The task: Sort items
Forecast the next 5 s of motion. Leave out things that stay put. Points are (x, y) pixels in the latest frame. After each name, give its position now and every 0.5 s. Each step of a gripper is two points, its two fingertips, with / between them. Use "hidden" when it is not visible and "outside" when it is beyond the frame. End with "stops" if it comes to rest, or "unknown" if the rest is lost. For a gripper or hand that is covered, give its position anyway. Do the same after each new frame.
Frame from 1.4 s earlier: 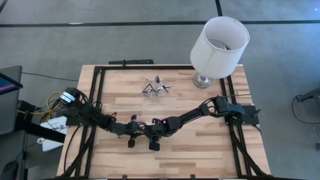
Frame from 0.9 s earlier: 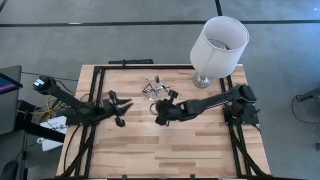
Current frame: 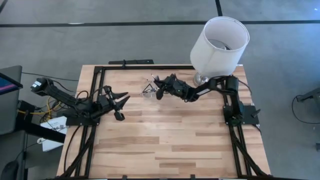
robot's left gripper: (128, 93)/(130, 96) (128, 92)/(130, 95) (128, 92)/(130, 95) (122, 86)/(124, 88) (121, 98)/(121, 100) (125, 97)/(125, 98) (122, 101)/(122, 101) (125, 104)/(125, 105) (127, 106)/(127, 107) stops
robot's right gripper: (154, 81)/(154, 81) (154, 82)/(155, 81) (154, 81)/(155, 79) (161, 86)/(163, 82) (192, 96)/(192, 93) (205, 100)/(205, 97) (206, 113)/(205, 110) (203, 116)/(202, 113) stops

